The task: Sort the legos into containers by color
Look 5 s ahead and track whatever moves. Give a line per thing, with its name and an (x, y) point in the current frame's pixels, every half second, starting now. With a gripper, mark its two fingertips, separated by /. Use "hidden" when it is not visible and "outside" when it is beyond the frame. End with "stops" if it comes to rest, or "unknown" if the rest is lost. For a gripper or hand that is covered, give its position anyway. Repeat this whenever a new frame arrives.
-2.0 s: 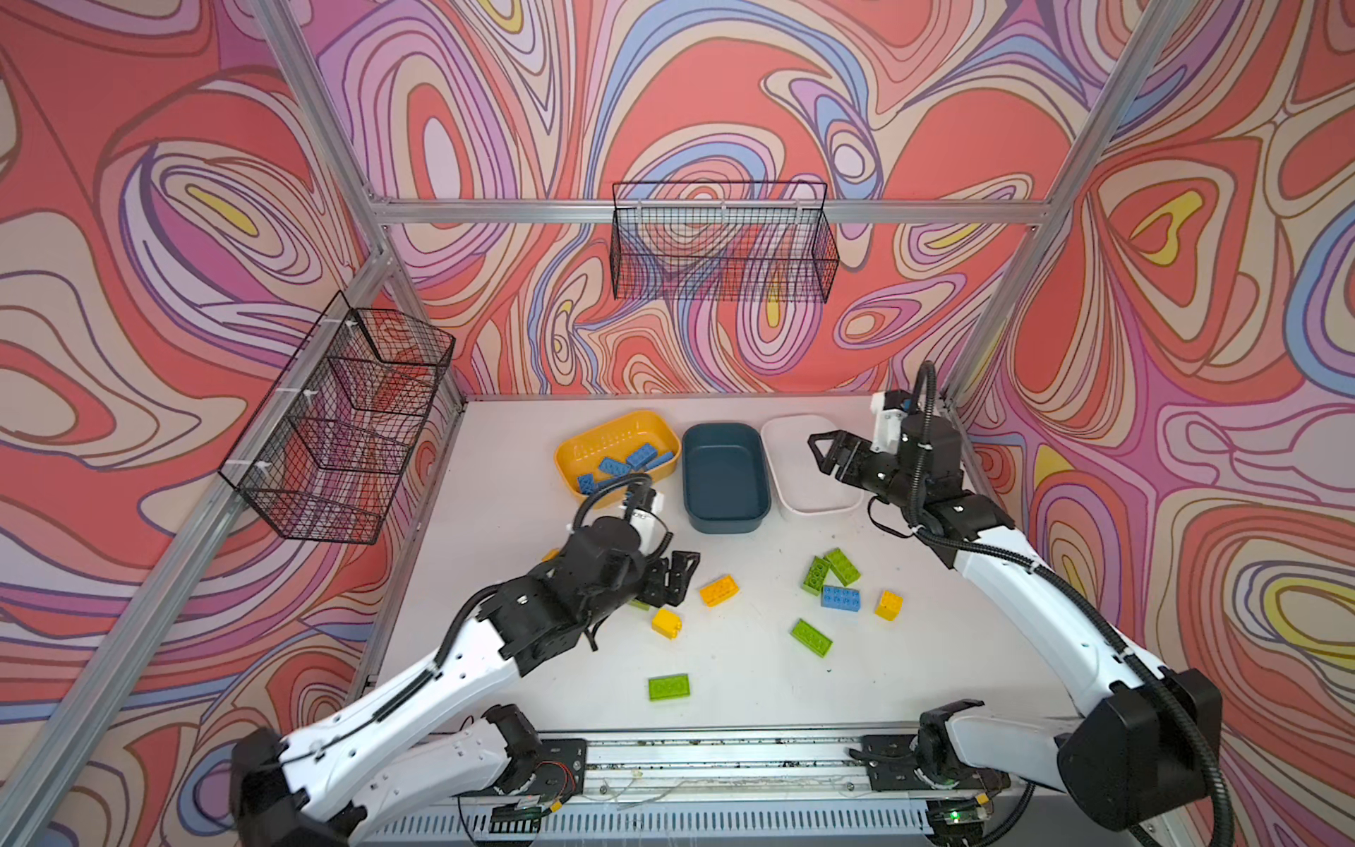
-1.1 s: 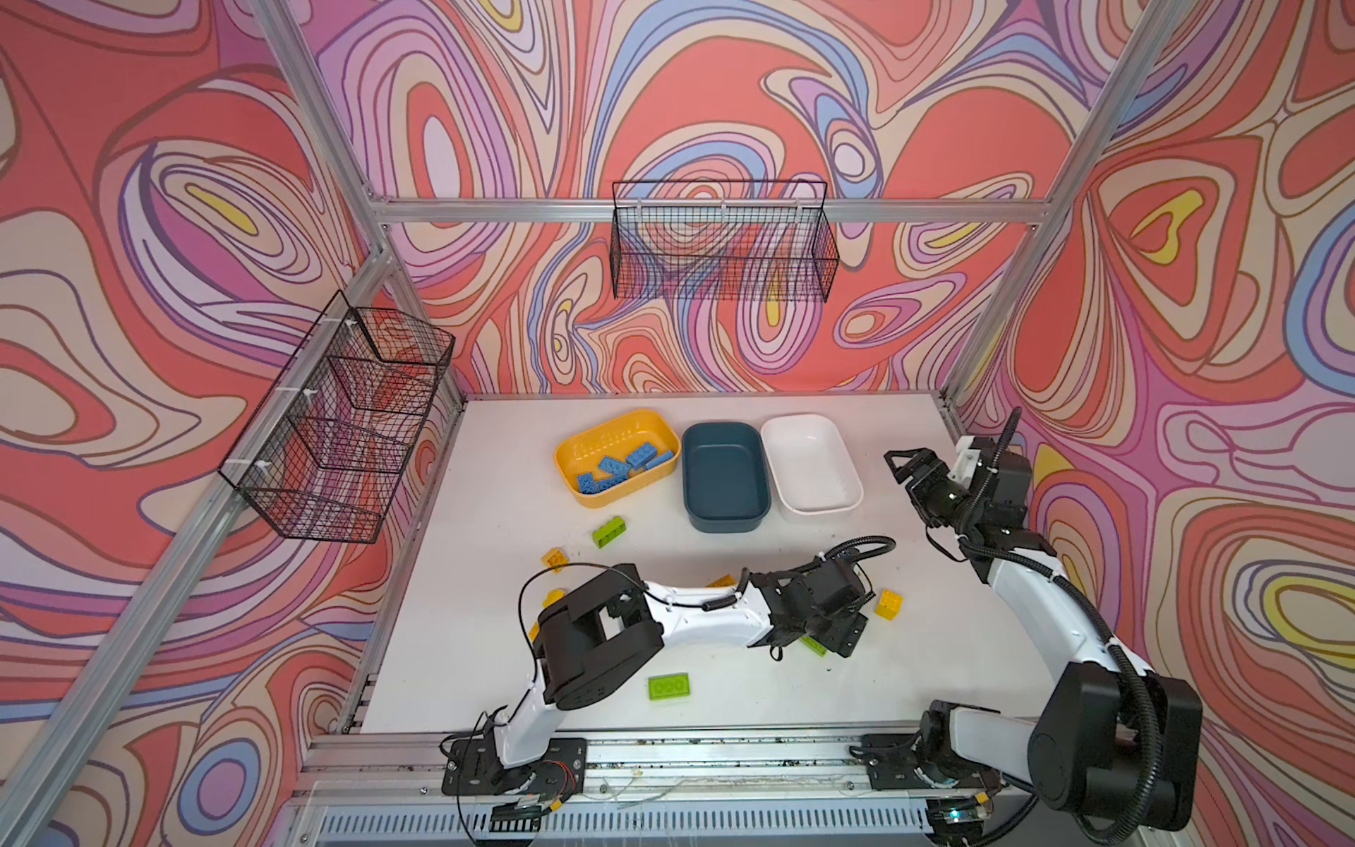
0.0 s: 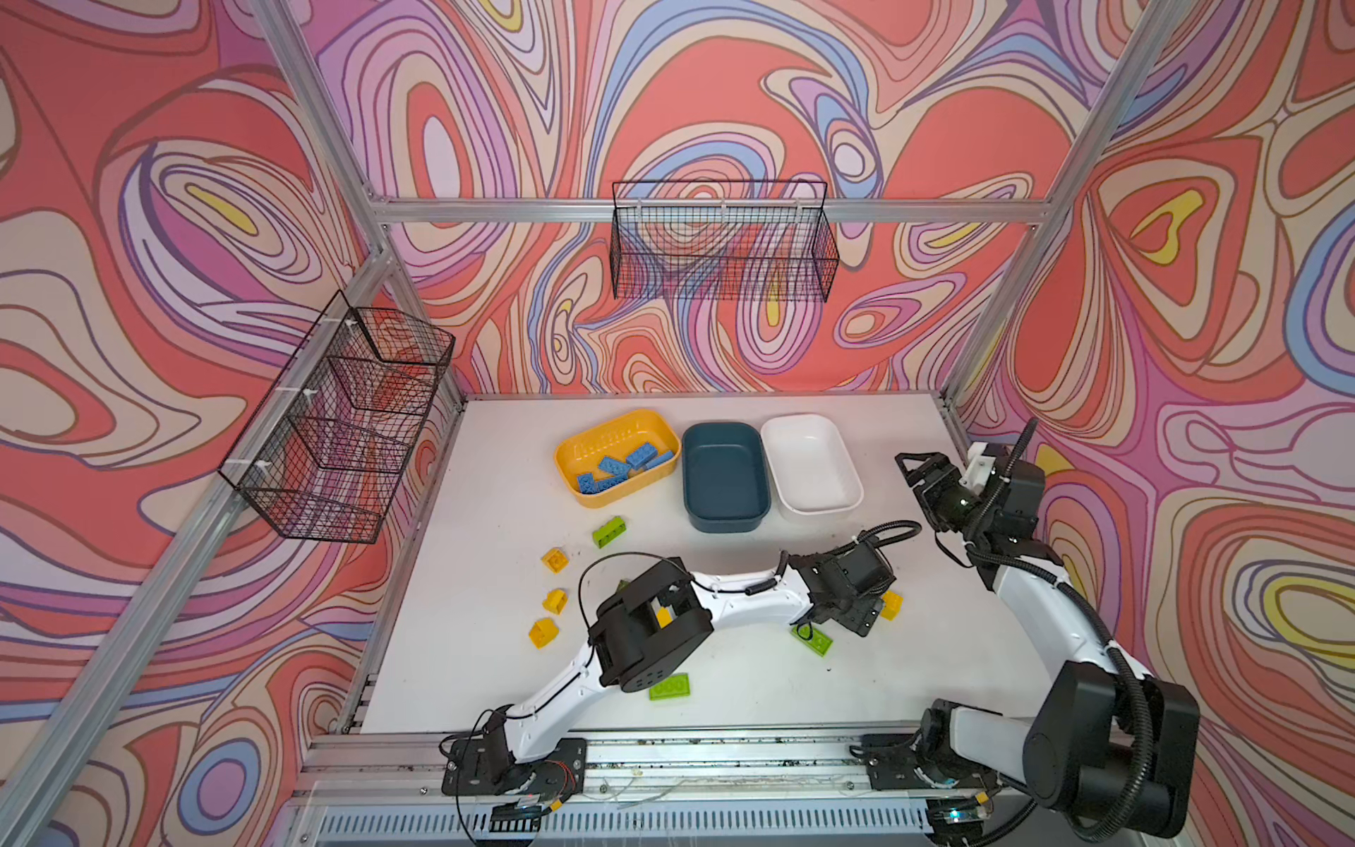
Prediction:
robot's left gripper: (829, 587)/(870, 612) (840, 583)/(872, 603) (841, 585)/(862, 598) (835, 588)/(849, 597) (800, 557)/(815, 565) (657, 465)/(671, 466) (624, 439)/(637, 438) (609, 450)/(644, 448) (613, 488)/(654, 485) (592, 558)/(631, 553) (589, 567)/(627, 562)
robot's right gripper: (899, 457)/(915, 487) (899, 456)/(915, 486) (899, 455)/(915, 485) (898, 458)/(913, 487) (871, 462)/(888, 487) (818, 475)/(841, 493) (806, 500)/(834, 513) (793, 534)/(827, 540) (793, 571)/(833, 579) (791, 575)/(828, 583) (793, 566)/(815, 570)

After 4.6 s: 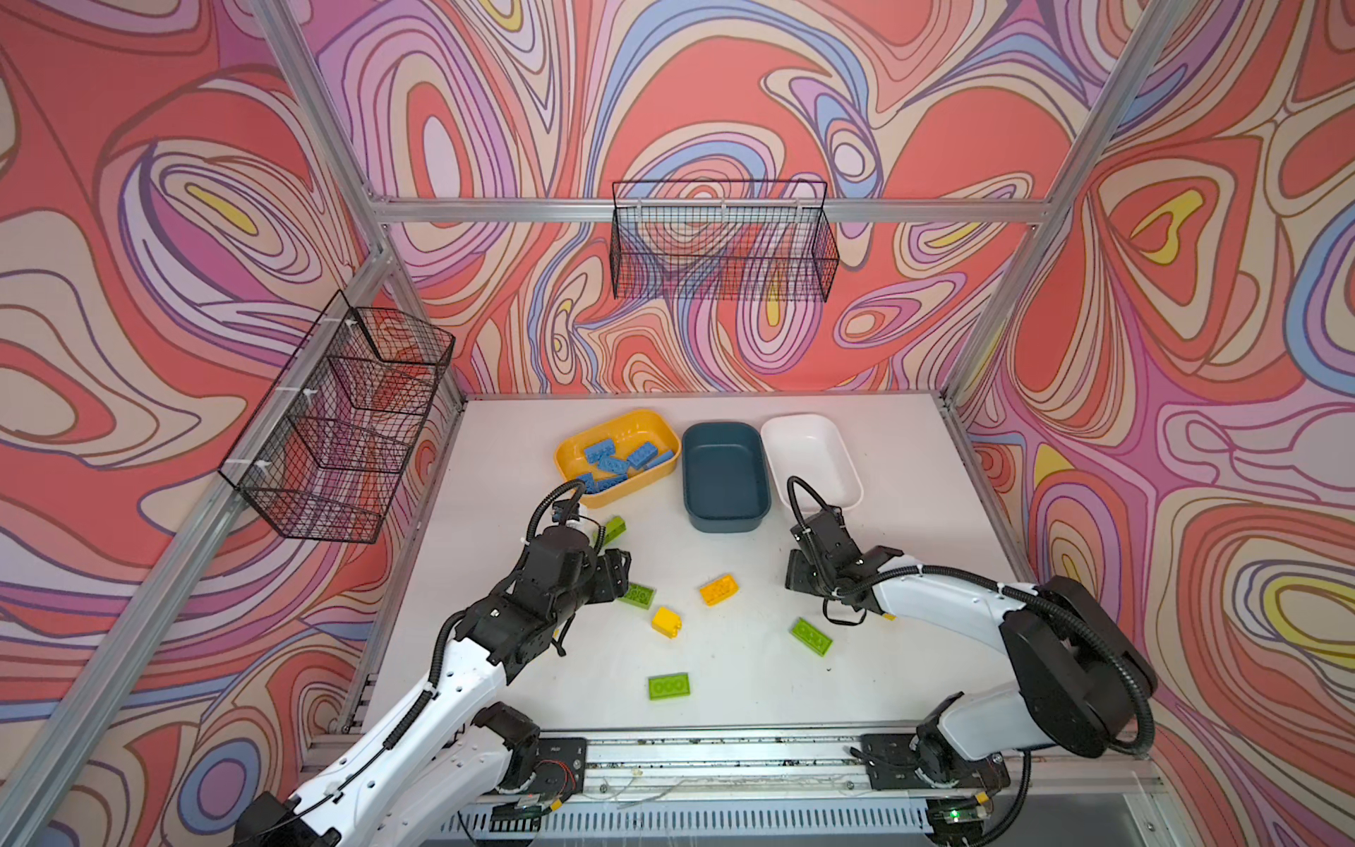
green lego brick: hidden hidden hidden (727, 471) (709, 493) stops
green lego brick: (633, 593) (633, 593) (633, 593) (633, 593) (633, 593) hidden hidden hidden hidden (728, 493) (737, 493)
robot's left gripper: (589, 562)/(627, 557) (589, 567)/(627, 561) (590, 570)/(627, 563) (596, 598)/(632, 589) (607, 621)/(642, 610) (630, 597)/(663, 584) (650, 580)/(674, 576) (660, 564)/(674, 565) (722, 462)/(736, 463) (720, 469)/(741, 470) (703, 475)/(740, 478)
robot's right gripper: (791, 570)/(824, 577) (796, 567)/(812, 569) (771, 515)/(784, 515) (712, 467)/(725, 467) (694, 458)/(724, 456) (718, 471)/(751, 469) (741, 489)/(773, 488) (756, 501)/(788, 500) (779, 544)/(811, 543) (793, 580)/(825, 579) (801, 612)/(835, 617)

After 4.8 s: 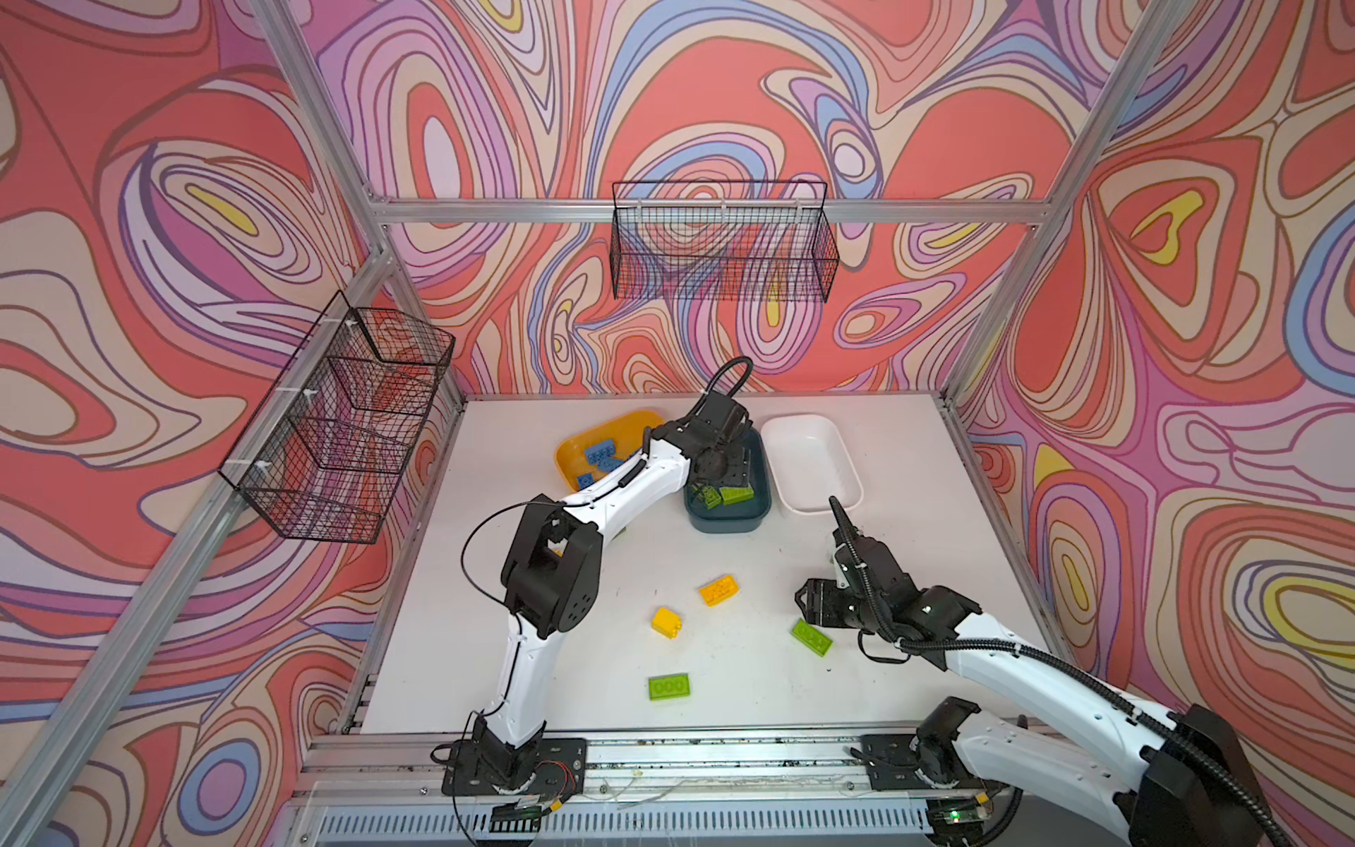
green lego brick: (811, 635) (811, 635) hidden hidden hidden hidden (730, 506) stops
robot's left gripper: (709, 470)/(745, 472) (697, 503)/(735, 507) (662, 531)/(701, 535) (637, 554)/(676, 558) (613, 575)/(651, 578) (604, 612)/(641, 614) (613, 640)/(651, 644) (638, 666)/(683, 674) (655, 677)/(700, 681) (650, 684)/(694, 686) (645, 690)/(691, 691)
robot's right gripper: (797, 597)/(830, 600) (793, 626)/(828, 630) (774, 645)/(806, 644) (773, 644)/(787, 642) (741, 584)/(755, 582) (712, 477)/(725, 477) (703, 469)/(737, 469) (742, 471)/(778, 474) (782, 488)/(818, 494) stops

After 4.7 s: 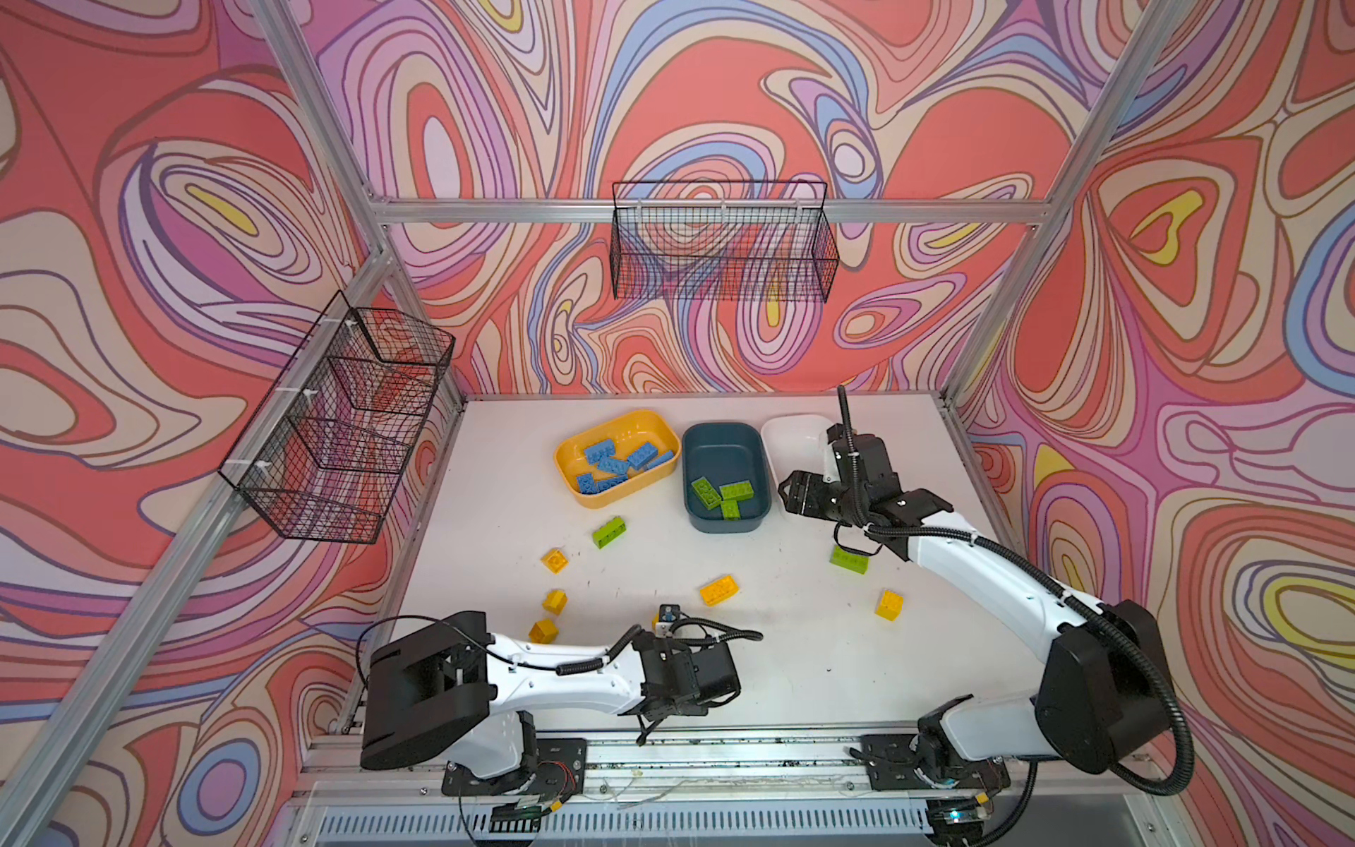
robot's left gripper: (649, 687)/(694, 689) (649, 691)/(691, 692) (654, 679)/(692, 679) (689, 544)/(725, 541) (708, 478)/(741, 475) (701, 458)/(745, 456) (662, 503)/(710, 503) (612, 576)/(659, 578) (604, 587)/(651, 588) (601, 584)/(648, 584) (588, 582)/(636, 579)
robot's right gripper: (780, 488)/(816, 494) (780, 488)/(816, 495) (783, 502)/(819, 509) (791, 516)/(826, 523) (808, 535)/(844, 542) (827, 558)/(868, 571) (831, 567)/(880, 586) (827, 554)/(873, 574) (825, 556)/(864, 571) (830, 559)/(861, 568) (833, 537)/(866, 546)

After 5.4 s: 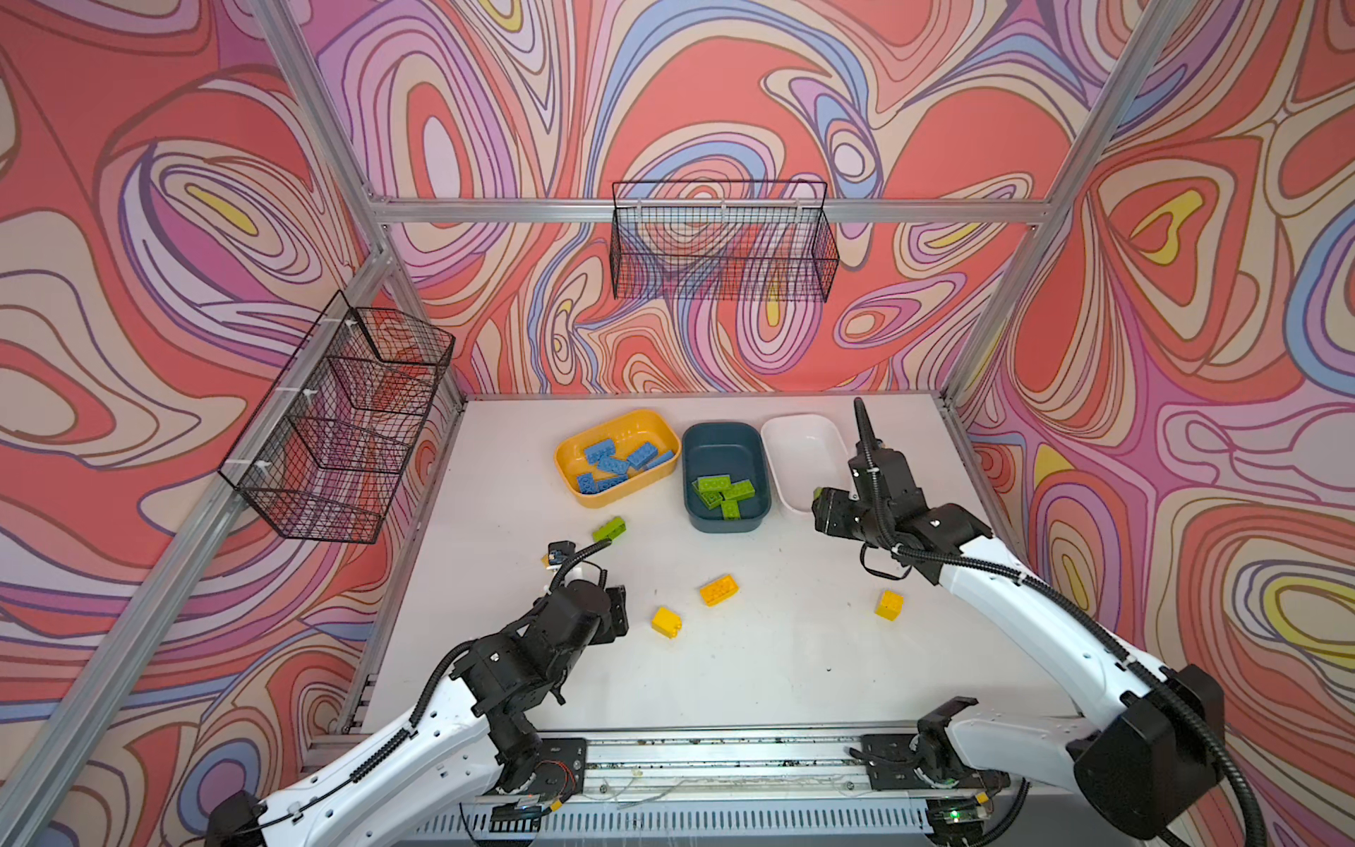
green lego brick: (821, 498) hidden hidden (722, 507) (714, 510) stops
robot's left gripper: (575, 596)/(621, 590) (573, 608)/(620, 603) (575, 613)/(620, 607) (572, 615)/(619, 606) (586, 574)/(635, 562) (588, 552)/(634, 538) (596, 538)/(636, 525) (605, 530)/(635, 522) (615, 521)/(644, 514) (686, 466)/(716, 465) (708, 473)/(736, 472)
robot's right gripper: (815, 506)/(848, 512) (754, 478)/(785, 479) (712, 481)/(741, 479) (708, 472)/(746, 470) (736, 478)/(776, 477) (759, 513)/(798, 510) (756, 513)/(794, 510) (755, 513)/(794, 510) (756, 512)/(794, 509) (773, 525)/(811, 523) (791, 550)/(830, 551)

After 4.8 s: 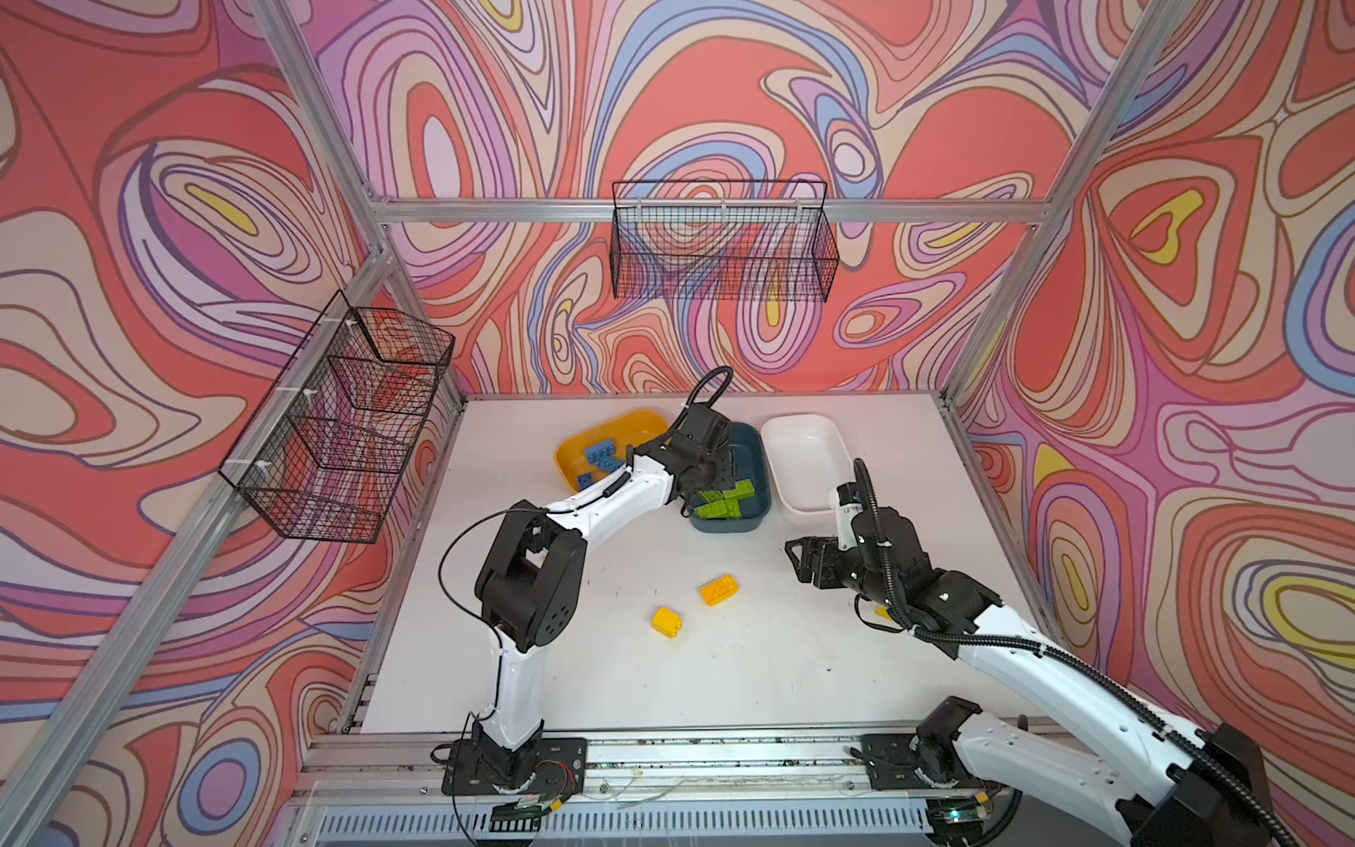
yellow lego brick: (889, 603) (889, 603) (889, 603) (889, 603) hidden hidden hidden hidden (798, 487) (804, 485) (809, 484)
robot's left gripper: (704, 471)/(733, 471) (708, 465)/(742, 465) (694, 463)/(739, 463) (659, 551)/(703, 556) (639, 570)/(684, 574) (636, 571)/(680, 574) (635, 570)/(679, 573) (613, 585)/(658, 587) (605, 601)/(649, 604) (614, 612)/(657, 616) (634, 628)/(677, 637)
robot's right gripper: (787, 546)/(825, 546) (793, 552)/(832, 553) (827, 556)/(876, 568) (862, 561)/(913, 588) (860, 587)/(901, 610) (862, 595)/(879, 603) (849, 549)/(864, 555) (808, 474)/(822, 479) (788, 470)/(802, 474) (782, 460)/(812, 469) (794, 454)/(825, 464)

